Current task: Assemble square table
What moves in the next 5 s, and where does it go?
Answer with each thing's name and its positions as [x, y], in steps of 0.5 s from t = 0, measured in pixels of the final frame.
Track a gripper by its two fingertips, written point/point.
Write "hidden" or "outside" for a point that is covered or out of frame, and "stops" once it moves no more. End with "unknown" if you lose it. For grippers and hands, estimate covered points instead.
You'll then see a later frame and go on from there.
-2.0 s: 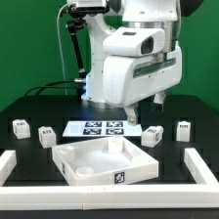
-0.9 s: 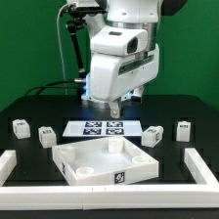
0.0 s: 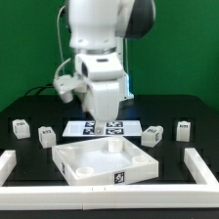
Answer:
white square tabletop: [104, 161] [104, 161] [104, 161] [104, 160] [106, 160] [106, 160] [121, 165] [144, 168] [152, 168] stops
gripper: [96, 133]/[87, 121] [93, 140]/[78, 128] [89, 155]/[75, 141] [84, 151]/[78, 145] [81, 149]/[80, 148] [81, 149]/[80, 148] [110, 152]/[109, 150] [132, 155]/[132, 152] [139, 155]/[138, 152] [140, 161]/[137, 145] [140, 163]/[136, 143]

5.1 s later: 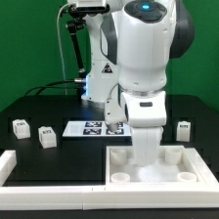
white table leg: [184, 131] [184, 131] [184, 131] [184, 131] [184, 131] [184, 131] [184, 131] [184, 131] [184, 131] [184, 131] [183, 126]
gripper: [140, 163]/[136, 143] [138, 143]/[139, 126] [155, 126]/[170, 114] [155, 124]/[179, 116] [168, 121]/[197, 122] [172, 122]/[200, 123] [168, 122]/[195, 124] [174, 127]/[201, 129] [173, 131]/[200, 133] [181, 131]/[193, 132] [181, 131]/[193, 132]

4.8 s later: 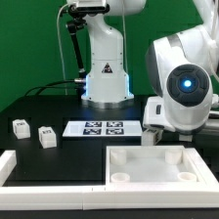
white table leg: [185, 131] [181, 117] [177, 103] [176, 98] [178, 100] [181, 96] [185, 105] [188, 115] [190, 126] [187, 143] [188, 150]
gripper: [181, 131]/[193, 132] [175, 111]/[188, 112] [174, 100]/[186, 100] [169, 97]/[183, 97] [171, 100]/[186, 98] [173, 92]/[190, 90] [170, 103]/[188, 100] [174, 108]/[192, 106] [182, 124]/[199, 122] [180, 137]/[197, 135] [179, 145]/[197, 143]

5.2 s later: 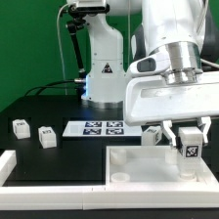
white table leg: [190, 152] [189, 155] [187, 156] [187, 156] [187, 156] [187, 156] [187, 156] [187, 157] [188, 157] stops
gripper: [181, 147]/[198, 145] [180, 152]/[197, 151] [175, 153]/[201, 151] [169, 154]/[207, 150] [163, 145]/[201, 142] [165, 148]/[203, 144] [172, 149]/[204, 145] [179, 147]/[197, 147] [176, 146]/[189, 149] [177, 145]/[183, 150] [174, 143]/[196, 151]

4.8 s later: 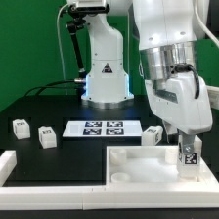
gripper: [176, 144]/[186, 151] [173, 144]/[204, 150] [167, 150]/[208, 151] [177, 150]/[194, 152] [180, 148]/[189, 153] [184, 148]/[185, 154] [170, 149]/[200, 155] [166, 150]/[206, 152] [177, 150]/[194, 153] [182, 147]/[191, 153] [188, 147]/[186, 154]

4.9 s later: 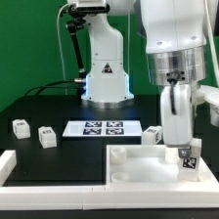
gripper: [187, 147]/[186, 154] [179, 147]/[196, 159] [171, 148]/[205, 157] [173, 152]/[205, 155] [181, 152]/[195, 156] [185, 151]/[188, 157] [189, 150]/[186, 157] [187, 144]/[196, 159] [184, 144]/[201, 159] [174, 150]/[209, 158] [173, 154]/[204, 159]

